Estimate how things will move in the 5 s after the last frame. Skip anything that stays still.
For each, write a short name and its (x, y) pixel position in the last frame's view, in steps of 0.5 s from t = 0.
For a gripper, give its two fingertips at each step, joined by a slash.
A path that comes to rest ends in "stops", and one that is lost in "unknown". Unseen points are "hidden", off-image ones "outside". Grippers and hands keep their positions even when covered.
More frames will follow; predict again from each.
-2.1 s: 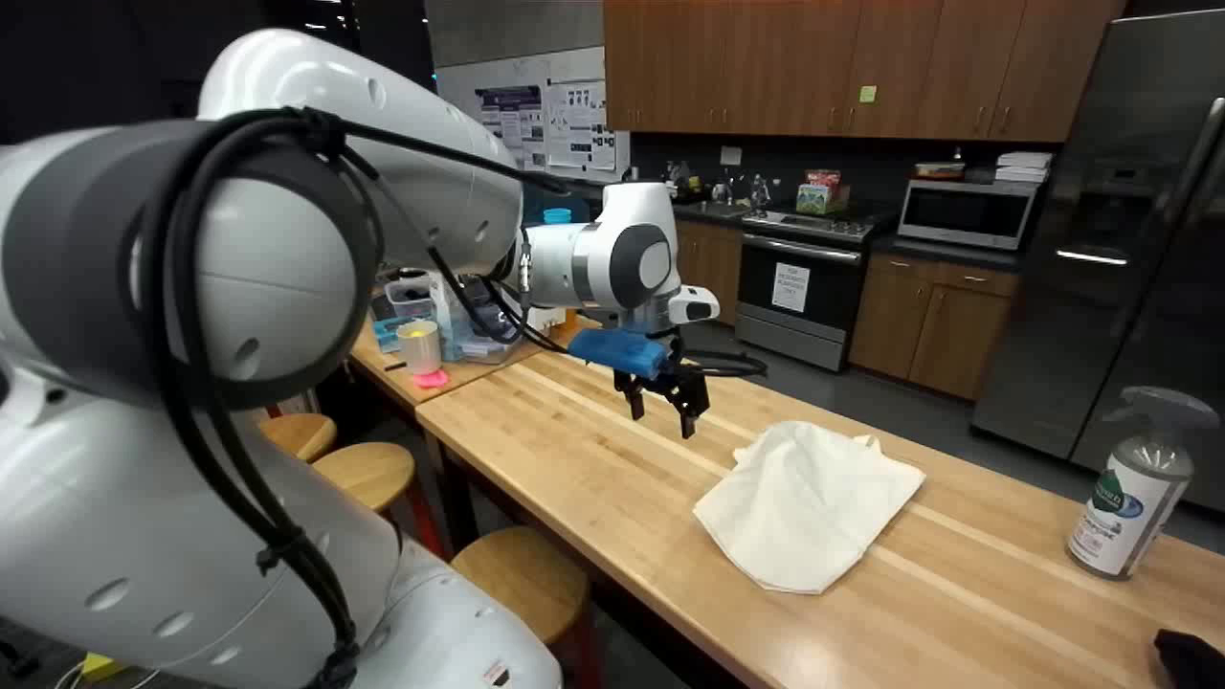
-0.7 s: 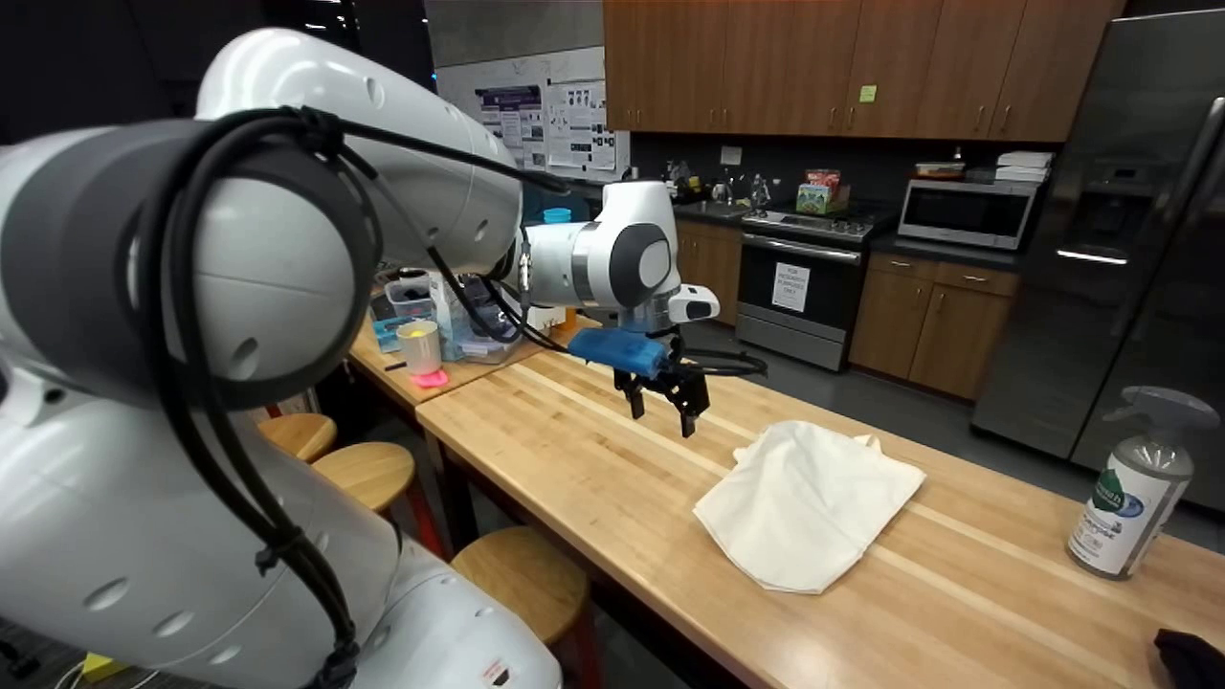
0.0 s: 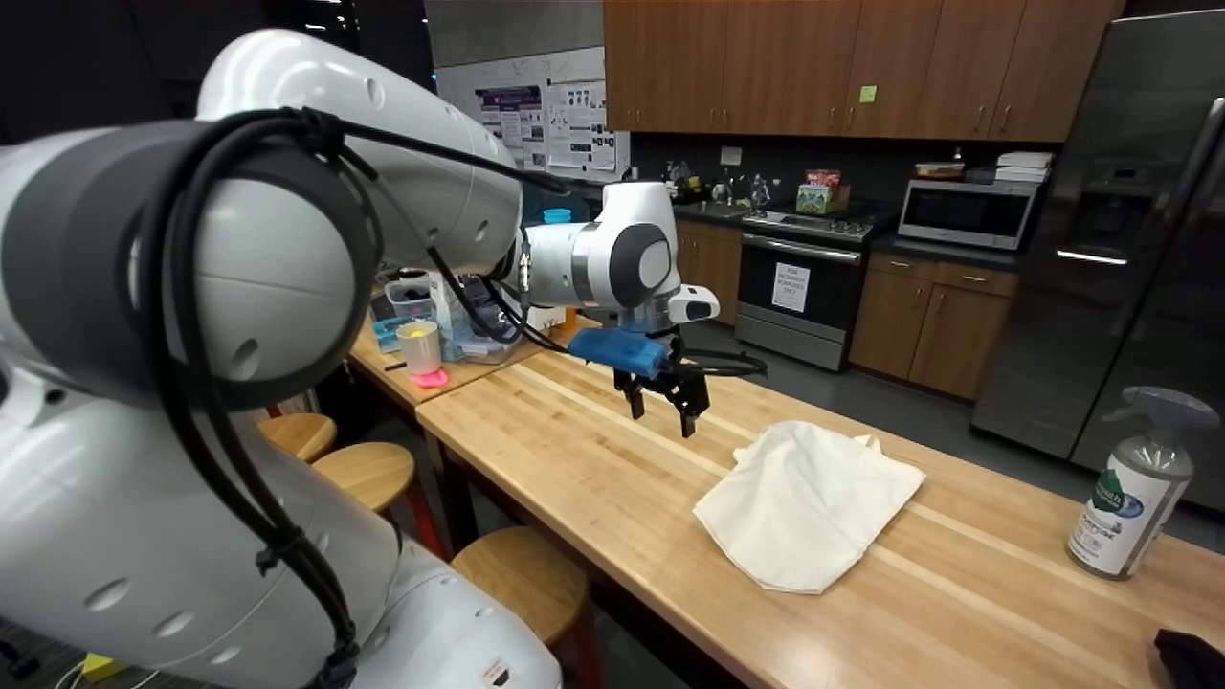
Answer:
cream canvas tote bag: (806, 503) (806, 503) (806, 503) (806, 503) (806, 503) (806, 503) (806, 503) (802, 502) (794, 500) (785, 497) (764, 488)
gripper: (688, 436)/(642, 420) (688, 436)/(641, 420) (696, 435)/(649, 421) (791, 415)/(737, 402) (850, 476)/(793, 455) (852, 501)/(796, 477) (868, 514)/(812, 491) (879, 490)/(825, 473) (867, 493)/(814, 476) (795, 463)/(747, 455) (781, 455)/(732, 449)

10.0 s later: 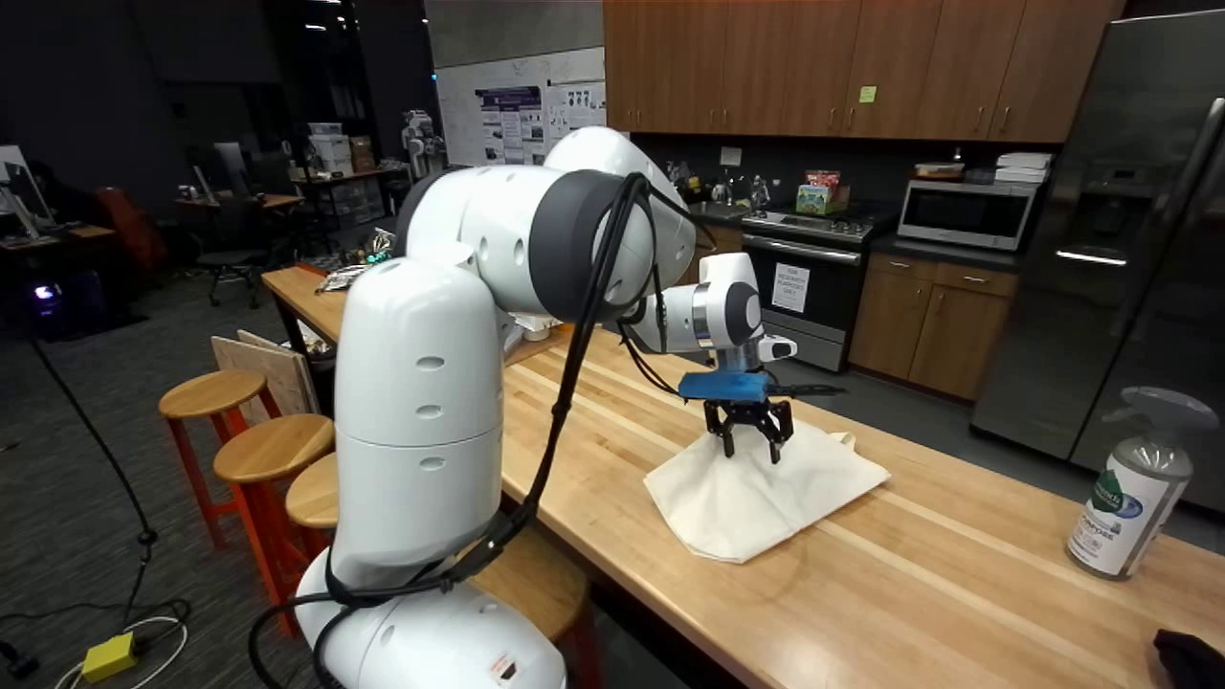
gripper: (775, 462)/(733, 456) (777, 459)/(729, 453) (786, 468)/(737, 462) (814, 461)/(762, 456) (777, 399)/(729, 404) (740, 412)/(695, 418) (750, 414)/(704, 420) (758, 420)/(712, 426) (761, 447)/(714, 451) (761, 471)/(723, 472) (756, 475)/(729, 475)

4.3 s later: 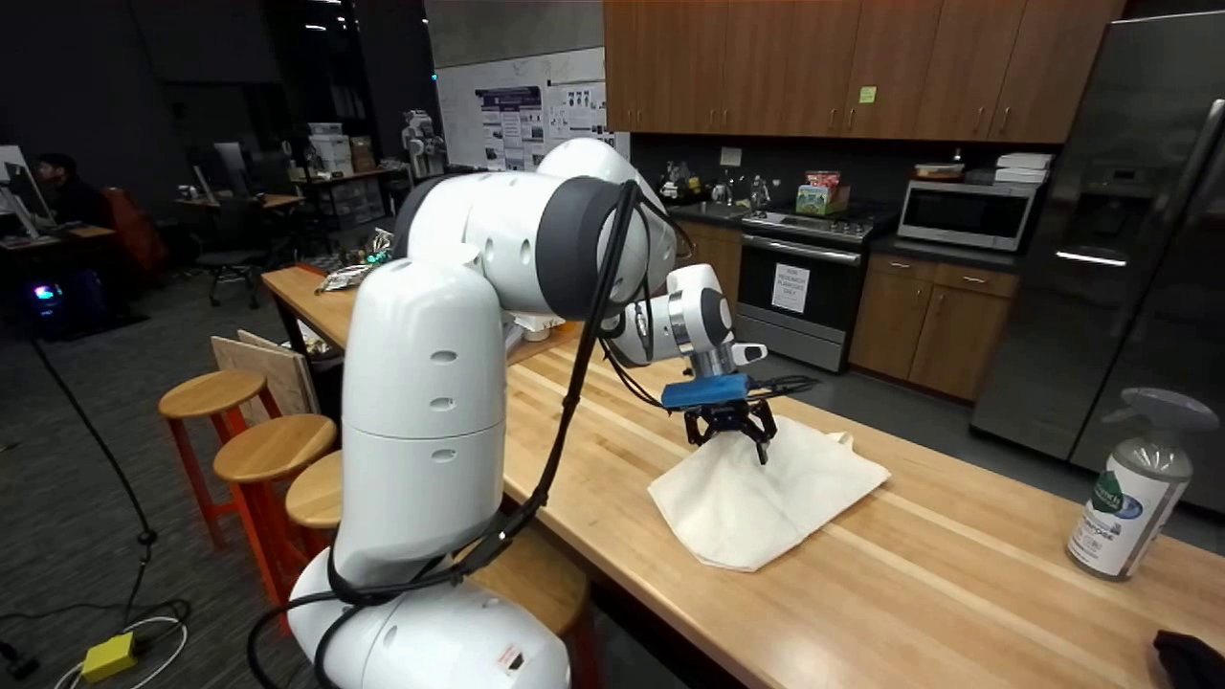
cream canvas tote bag: (762, 490) (765, 491) (768, 491) (768, 490) (714, 460) (661, 431) (632, 427) (693, 449) (758, 496) (787, 480) (783, 458)
gripper: (764, 462)/(717, 464) (756, 474)/(729, 475) (754, 475)/(729, 476) (740, 470)/(738, 470) (724, 435)/(722, 435) (654, 397)/(652, 398) (612, 422)/(611, 422) (673, 440)/(671, 441) (746, 462)/(744, 463) (800, 450)/(798, 450) (784, 421)/(782, 422)

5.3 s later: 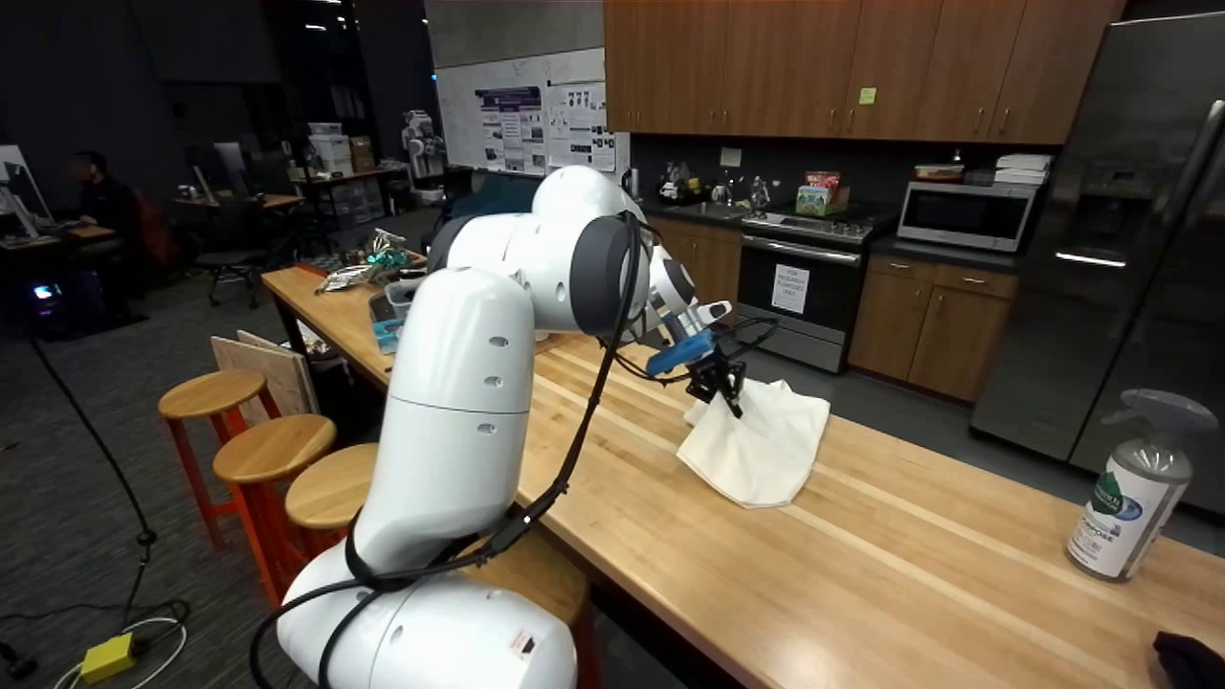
cream canvas tote bag: (754, 440) (701, 422) (665, 406) (739, 418) (773, 440) (748, 465) (692, 469) (665, 442) (697, 432) (728, 452) (738, 494)
gripper: (739, 415)/(738, 416) (654, 406)/(653, 407) (643, 403)/(642, 404) (739, 390)/(738, 391) (782, 389)/(780, 390) (754, 426)/(752, 427) (679, 444)/(678, 444) (637, 423)/(635, 424) (686, 405)/(684, 406) (742, 405)/(740, 405) (736, 449)/(734, 450)

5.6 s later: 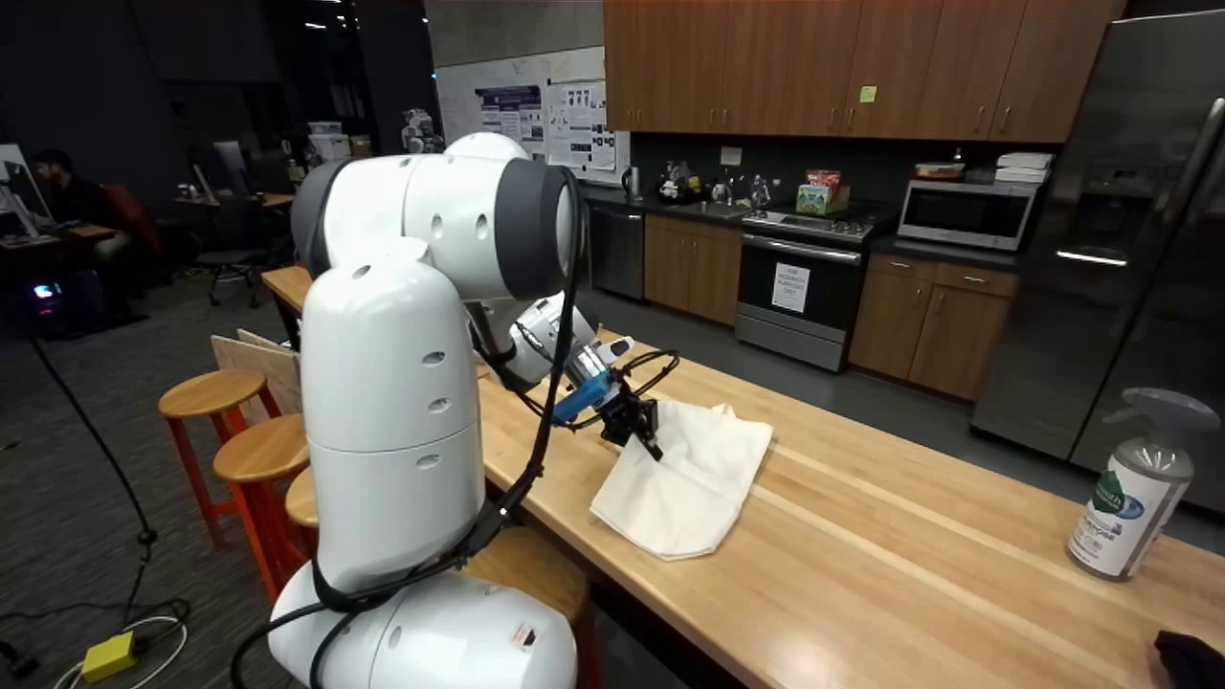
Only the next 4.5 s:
cream canvas tote bag: (681, 477) (618, 435) (595, 407) (598, 362) (664, 342) (727, 363) (802, 469) (890, 533) (890, 492) (834, 471)
gripper: (660, 458)/(659, 459) (597, 436)/(596, 437) (575, 407)/(573, 408) (603, 322)/(602, 323) (667, 267)/(666, 268) (727, 298)/(725, 300) (798, 405)/(796, 406) (917, 462)/(915, 462) (908, 423)/(907, 424) (827, 410)/(826, 411)

